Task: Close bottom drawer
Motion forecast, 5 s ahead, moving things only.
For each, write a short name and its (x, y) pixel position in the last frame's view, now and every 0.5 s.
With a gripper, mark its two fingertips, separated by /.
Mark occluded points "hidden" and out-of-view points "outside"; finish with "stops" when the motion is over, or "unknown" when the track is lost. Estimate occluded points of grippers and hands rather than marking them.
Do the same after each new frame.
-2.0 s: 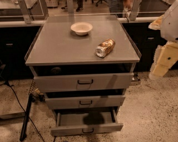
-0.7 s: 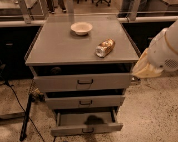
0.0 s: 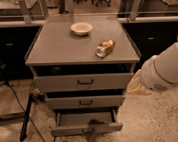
robot gripper with yellow fingers: (128, 88)/(128, 91) (125, 98)/(125, 100) (122, 109)/(122, 111) (120, 115)/(120, 117) (119, 122)/(119, 124) (117, 128)/(117, 131) (116, 135)/(116, 138) (114, 134)/(114, 136) (111, 133)/(111, 135) (110, 132)/(110, 135) (108, 133)/(108, 135)

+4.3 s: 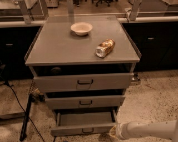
gray drawer with black handle: (87, 123) (87, 123) (87, 123) (87, 123) (87, 123) (87, 123) (87, 122) (87, 120) (86, 118) (86, 117) (86, 115)
robot gripper with yellow fingers: (110, 132)/(110, 135) (109, 133)/(109, 135) (108, 133)/(108, 136) (106, 134)/(106, 136) (104, 133)/(104, 135) (102, 131)/(101, 133) (101, 129)/(100, 131) (101, 126)/(100, 129) (100, 123)/(99, 125) (99, 120)/(98, 123) (98, 118)/(97, 120)

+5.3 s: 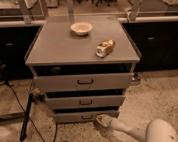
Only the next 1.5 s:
robot gripper with yellow fingers: (97, 117)/(97, 119) (97, 116)/(96, 118) (99, 120)/(98, 122) (102, 126)/(102, 129)

